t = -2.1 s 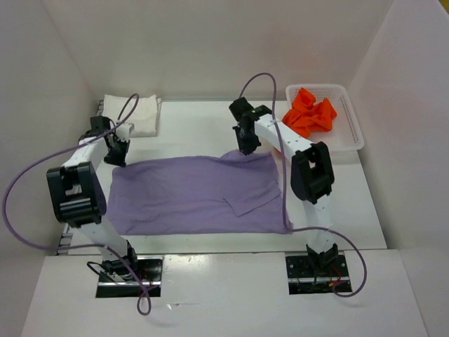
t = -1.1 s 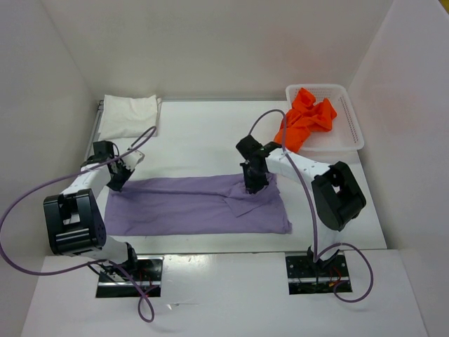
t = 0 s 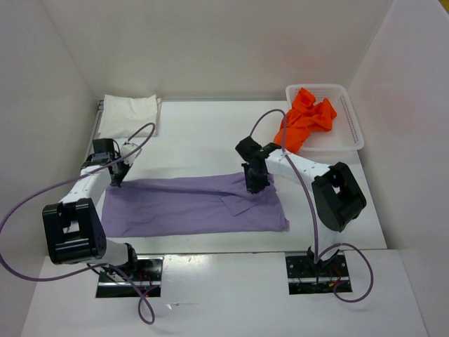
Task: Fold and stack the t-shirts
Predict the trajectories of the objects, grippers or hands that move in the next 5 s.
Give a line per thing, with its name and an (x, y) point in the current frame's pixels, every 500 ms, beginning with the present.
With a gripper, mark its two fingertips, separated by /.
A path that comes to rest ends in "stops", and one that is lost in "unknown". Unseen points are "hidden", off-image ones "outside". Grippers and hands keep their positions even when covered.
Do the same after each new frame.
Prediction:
robot's left gripper: (116, 181)/(116, 181) (108, 189)/(115, 194) (94, 183)/(108, 191) (113, 163)/(129, 171) (117, 165)/(133, 173) (126, 162)/(142, 172) (128, 162)/(144, 172) (128, 163)/(143, 173) stops
robot's right gripper: (253, 193)/(253, 193) (248, 198)/(258, 197) (244, 188)/(255, 186) (233, 191)/(246, 188) (229, 204)/(237, 202) (229, 217)/(238, 214) (236, 197)/(249, 194) (242, 205)/(252, 202) (250, 207)/(250, 207) (260, 213)/(260, 213) (266, 221)/(273, 222)

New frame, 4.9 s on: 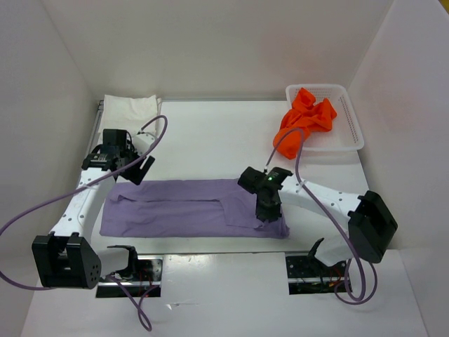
purple t-shirt: (194, 209) (194, 209) (194, 209) (193, 208) (184, 205) (173, 181) (182, 169) (183, 169) (187, 169) (198, 172) (212, 177)
robot's left gripper: (127, 166)/(143, 177) (126, 167)/(142, 178) (105, 168)/(127, 177) (104, 176)/(122, 182) (96, 187)/(110, 190) (89, 189)/(111, 194) (107, 178)/(126, 188) (109, 196)/(127, 206) (121, 203)/(126, 207) (155, 211)/(155, 211) (190, 230)/(189, 234)
robot's right gripper: (265, 220)/(269, 220) (270, 221)/(280, 223) (266, 211)/(284, 223) (262, 225)/(278, 233) (257, 216)/(258, 216) (237, 152)/(237, 152) (240, 120)/(258, 121) (238, 90)/(261, 91) (249, 89)/(274, 89) (249, 130)/(272, 128) (247, 147)/(269, 147)

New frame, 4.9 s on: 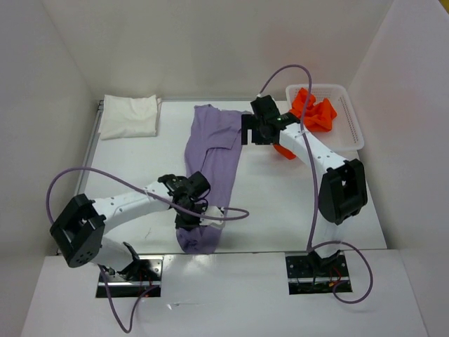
robot's left gripper: (190, 229)/(190, 230) (168, 199)/(171, 215) (141, 189)/(153, 205) (144, 188)/(155, 205) (168, 189)/(173, 211) (172, 210)/(164, 225) (193, 243)/(176, 249) (193, 249)/(179, 252) (191, 249)/(191, 249) stops
robot's right gripper: (246, 142)/(268, 142) (225, 195)/(248, 193) (212, 239)/(226, 235) (236, 230)/(236, 230) (236, 227)/(251, 226) (234, 231)/(249, 232) (236, 238)/(252, 239) (237, 245)/(252, 245) (236, 248)/(251, 247) (231, 239)/(243, 239) (240, 245)/(240, 245)

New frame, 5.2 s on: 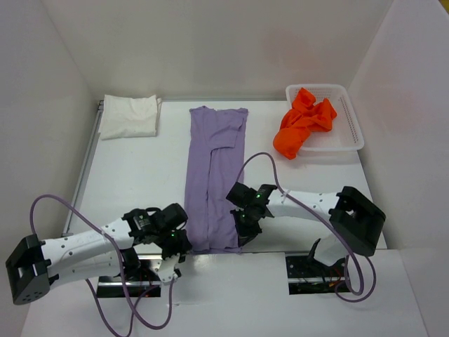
purple t-shirt: (215, 180) (216, 171) (216, 156) (216, 153) stops
robot's left gripper: (191, 248)/(191, 248) (204, 221)/(204, 221) (199, 172)/(199, 172) (196, 151)/(196, 151) (199, 149)/(199, 149) (190, 136)/(192, 148) (173, 135)/(178, 149) (171, 140)/(178, 153) (187, 167)/(182, 185) (193, 184)/(185, 197) (199, 183)/(194, 192)
robot's right gripper: (239, 245)/(239, 245) (238, 214)/(238, 214) (236, 171)/(236, 171) (237, 154)/(237, 154) (239, 154)/(239, 154) (235, 142)/(246, 143) (227, 163)/(229, 163) (234, 148)/(234, 148) (236, 146)/(250, 147) (239, 181)/(254, 183) (236, 187)/(251, 189)

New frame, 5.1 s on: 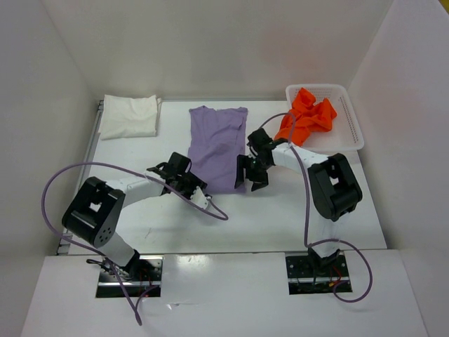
purple t-shirt: (217, 151) (216, 153) (219, 166) (225, 179) (228, 182) (229, 180) (231, 177) stops
robot's left gripper: (199, 183)/(194, 191) (197, 189)/(197, 189) (195, 198)/(195, 198) (198, 202)/(198, 202) (210, 178)/(210, 178) (211, 155)/(211, 155) (212, 149)/(213, 151) (195, 134)/(202, 144) (182, 152)/(194, 162) (197, 168)/(211, 172) (206, 168)/(217, 171)
robot's right gripper: (235, 187)/(251, 190) (238, 192)/(238, 192) (240, 203)/(240, 203) (245, 219)/(245, 219) (255, 196)/(255, 196) (255, 172)/(255, 172) (257, 163)/(257, 163) (254, 138)/(262, 144) (257, 148)/(269, 152) (259, 151)/(272, 155) (266, 144)/(280, 149)

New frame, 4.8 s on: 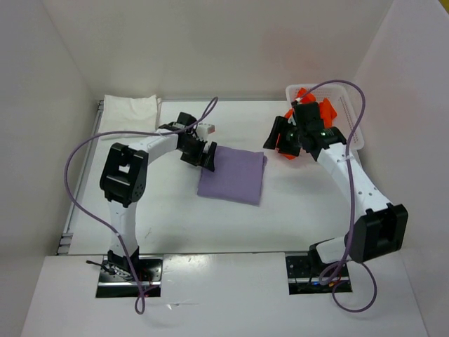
purple t-shirt: (232, 176) (233, 177) (213, 159) (177, 129) (145, 111) (134, 113) (131, 114) stops
orange t-shirt: (304, 123) (304, 123) (304, 123) (304, 123) (304, 123) (304, 123) (304, 123) (304, 123) (307, 131) (305, 135) (304, 138)
white plastic basket: (325, 118) (325, 118) (325, 118) (325, 118) (325, 118) (325, 118) (325, 118) (325, 118) (333, 122) stops
robot's left gripper: (198, 166)/(214, 171) (218, 177)/(218, 177) (186, 148)/(186, 148) (159, 106)/(159, 106) (121, 98)/(121, 98) (112, 111)/(114, 112) (99, 98)/(115, 106) (94, 84)/(118, 90) (137, 116)/(156, 124) stops
robot's right gripper: (264, 146)/(278, 150) (269, 140)/(282, 144) (269, 140)/(283, 144) (270, 137)/(284, 142) (271, 140)/(285, 144) (268, 145)/(283, 149) (266, 144)/(286, 149) (290, 113)/(310, 121) (297, 130)/(303, 133) (305, 122)/(308, 124) (306, 128)/(306, 129)

